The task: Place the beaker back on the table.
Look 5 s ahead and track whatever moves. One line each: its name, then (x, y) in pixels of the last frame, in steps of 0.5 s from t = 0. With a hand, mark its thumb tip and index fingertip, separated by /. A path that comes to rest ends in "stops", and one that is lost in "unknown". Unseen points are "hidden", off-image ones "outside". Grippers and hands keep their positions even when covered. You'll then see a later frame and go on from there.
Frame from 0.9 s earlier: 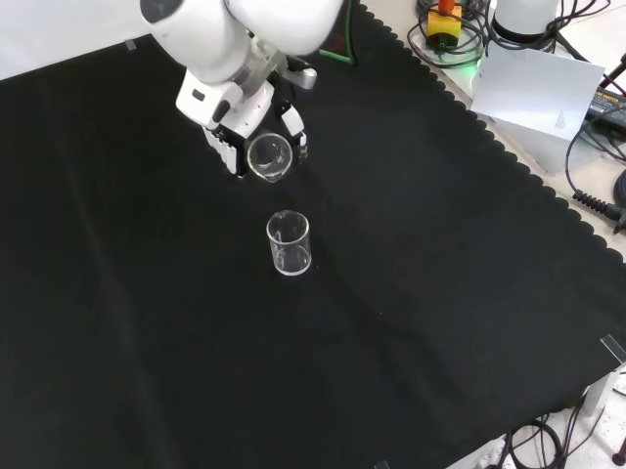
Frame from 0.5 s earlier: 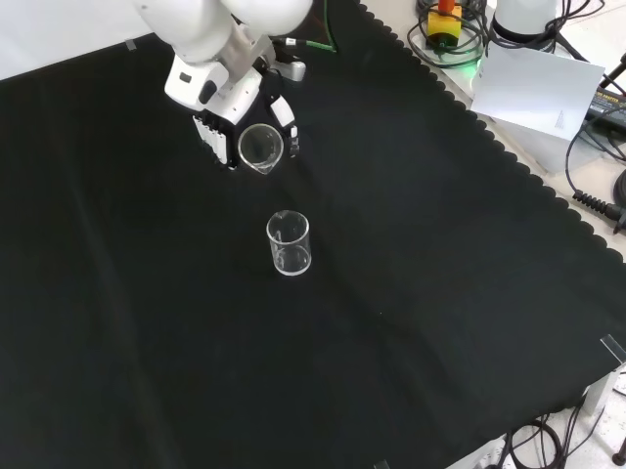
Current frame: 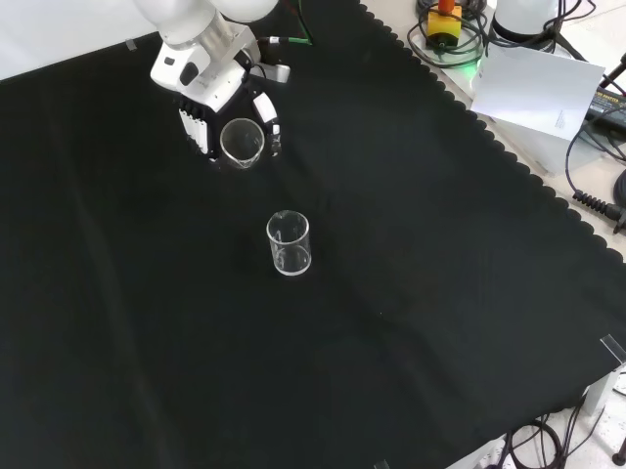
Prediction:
clear glass beaker: (243, 144) (237, 153) (235, 163) (230, 169) (227, 171) (224, 174) (223, 175) (225, 175) (221, 176) (213, 177) (213, 177)
five-fingered robot hand: (276, 152)/(216, 164) (267, 161)/(210, 169) (264, 170)/(212, 179) (258, 175)/(209, 183) (253, 178)/(205, 185) (251, 180)/(203, 187) (249, 182)/(202, 188) (252, 182)/(202, 189) (248, 181)/(197, 188) (241, 175)/(187, 182) (243, 170)/(187, 179)

